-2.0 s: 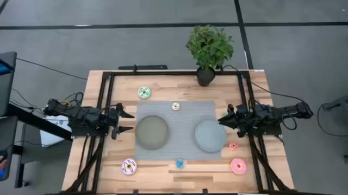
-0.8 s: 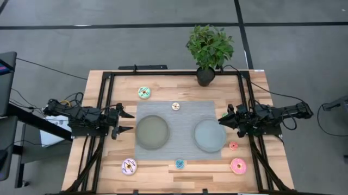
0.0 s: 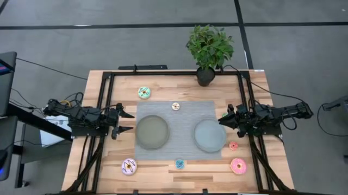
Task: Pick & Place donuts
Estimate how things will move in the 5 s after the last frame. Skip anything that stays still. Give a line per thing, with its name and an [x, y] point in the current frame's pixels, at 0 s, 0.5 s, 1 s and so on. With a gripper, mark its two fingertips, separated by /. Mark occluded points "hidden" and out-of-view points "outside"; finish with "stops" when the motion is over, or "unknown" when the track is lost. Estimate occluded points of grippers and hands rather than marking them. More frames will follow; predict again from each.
robot's right gripper: [218, 123]/[218, 121] [218, 122]/[218, 121] [218, 118]/[217, 116] [227, 117]/[226, 115] [235, 120]/[235, 119] [232, 120]/[233, 118] [231, 117]/[233, 115] [225, 118]/[232, 114] [222, 116]/[230, 113] stops

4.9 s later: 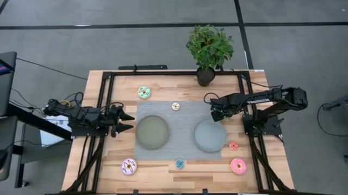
small green donut: [226, 116] [227, 117] [227, 118] [227, 117] [223, 115] hidden [184, 119] [181, 119] [172, 122] [162, 125] [163, 125]
robot's left gripper: [135, 119]/[134, 126] [135, 119]/[134, 126] [135, 119]/[134, 126] [135, 117]/[134, 124] [135, 117]/[134, 123] [134, 114]/[135, 119] [134, 114]/[135, 119] [134, 115]/[135, 118] [139, 115]/[138, 117] [152, 119]/[153, 121] [159, 124]/[162, 125]
robot's right gripper: [221, 116]/[229, 113] [222, 116]/[230, 113] [222, 118]/[230, 115] [222, 118]/[228, 116] [219, 117]/[224, 114] [209, 112]/[214, 109] [185, 121]/[187, 116] [179, 124]/[180, 119] [166, 127]/[167, 122] [160, 128]/[161, 122] [161, 129]/[161, 123]

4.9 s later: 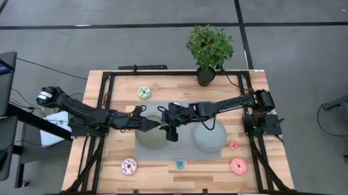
small green donut: [163, 125] [164, 127] [162, 127] [161, 127] [159, 127] [153, 128] [150, 128] hidden hidden hidden hidden
robot's left gripper: [159, 123]/[161, 124] [159, 124]/[162, 125] [159, 124]/[162, 124] [160, 124]/[161, 124] [160, 123]/[161, 123] [156, 124]/[156, 124] [148, 124]/[148, 124] [146, 121]/[146, 121] [147, 119]/[147, 119] [147, 121]/[148, 121] [146, 121]/[148, 123]
robot's right gripper: [160, 129]/[160, 122] [160, 131]/[161, 125] [159, 131]/[159, 125] [159, 131]/[159, 125] [160, 131]/[160, 124] [166, 134]/[166, 125] stops

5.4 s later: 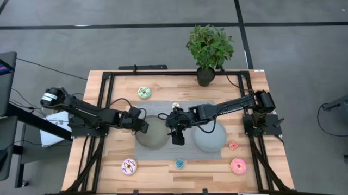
robot's left gripper: [142, 120]/[147, 122] [138, 107]/[143, 109] [137, 101]/[141, 103] [138, 106]/[143, 108] stops
robot's right gripper: [168, 134]/[169, 125] [169, 134]/[170, 125] [172, 129]/[173, 121] [171, 113]/[175, 106] [172, 111]/[177, 105] [173, 107]/[179, 102] [175, 110]/[180, 105] [175, 110]/[179, 106] [175, 110]/[179, 106] stops

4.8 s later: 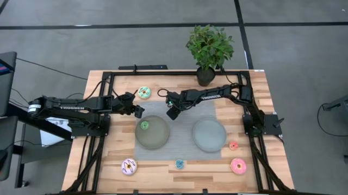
robot's left gripper: [140, 107]/[144, 109] [140, 107]/[144, 109] [145, 110]/[148, 113] [149, 116]/[150, 121] [151, 114]/[151, 119] stops
robot's right gripper: [175, 109]/[178, 107] [171, 109]/[174, 106] [164, 111]/[166, 107] [158, 114]/[160, 110] [158, 117]/[159, 113] stops

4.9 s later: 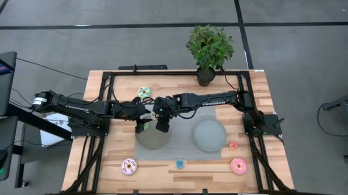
small white striped donut: [154, 116] [155, 118] [156, 121] [157, 123] [157, 124] [157, 124] [158, 125] [158, 125] [151, 124] [143, 127] [146, 127]
robot's left gripper: [152, 113]/[153, 119] [151, 114]/[152, 120] [152, 121]/[153, 126] [155, 122]/[156, 127] [157, 121]/[158, 126] [157, 124]/[158, 130] [159, 125]/[160, 129] [159, 128]/[159, 128] [153, 125]/[153, 126] [144, 128]/[145, 128] [147, 126]/[147, 126]
robot's right gripper: [158, 119]/[160, 115] [158, 119]/[160, 115] [159, 119]/[160, 115] [167, 116]/[169, 112] [170, 115]/[172, 111] [170, 114]/[171, 110] [168, 114]/[170, 109] [169, 113]/[171, 109] [171, 115]/[172, 110] [155, 125]/[155, 120] [153, 132]/[151, 126]

